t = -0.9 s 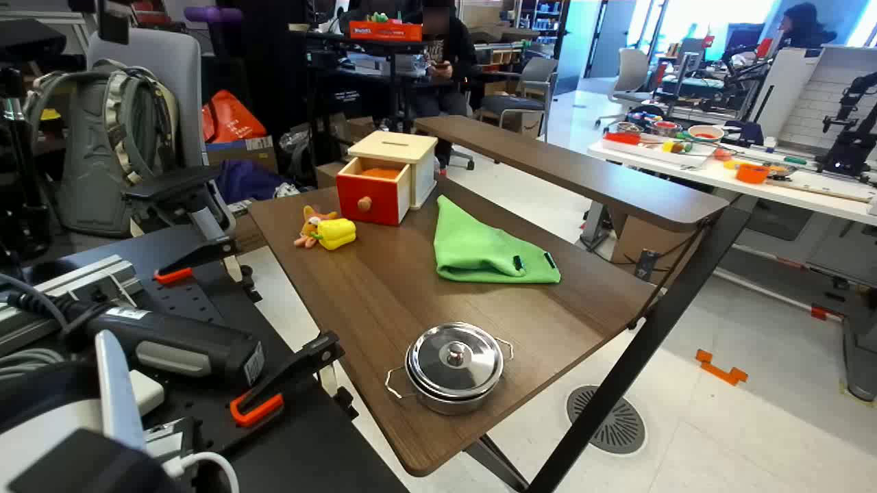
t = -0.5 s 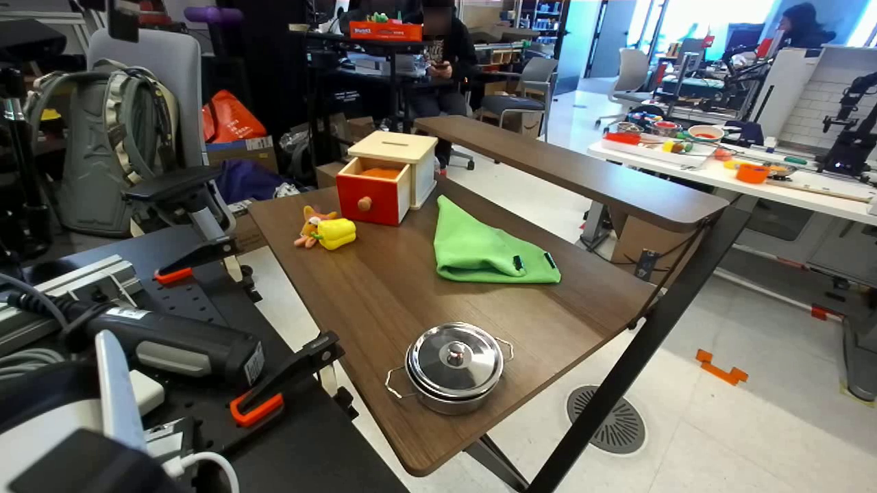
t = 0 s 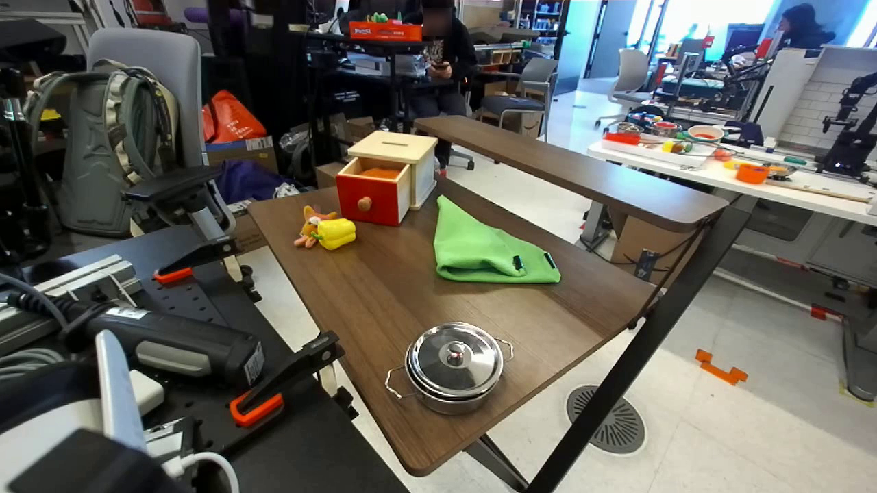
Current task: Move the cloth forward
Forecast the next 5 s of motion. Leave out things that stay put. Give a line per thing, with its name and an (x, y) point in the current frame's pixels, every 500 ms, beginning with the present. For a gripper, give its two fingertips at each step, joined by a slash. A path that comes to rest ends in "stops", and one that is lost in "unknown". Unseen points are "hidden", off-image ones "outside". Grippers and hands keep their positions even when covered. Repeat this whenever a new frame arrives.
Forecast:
green cloth: (488, 249) (488, 249) (488, 249) (488, 249) (488, 249) (487, 251) (478, 257) (444, 262) (412, 267) (395, 269) (378, 270)
gripper: (263, 52)/(227, 28) (410, 125)/(372, 97) (480, 195)/(446, 164) (493, 229)/(462, 198) (489, 256)/(459, 226) (483, 273)/(452, 243) (475, 291)/(443, 261) (451, 306)/(417, 279) (403, 312)/(369, 288) (367, 315)/(334, 289) (345, 241)/(313, 217)

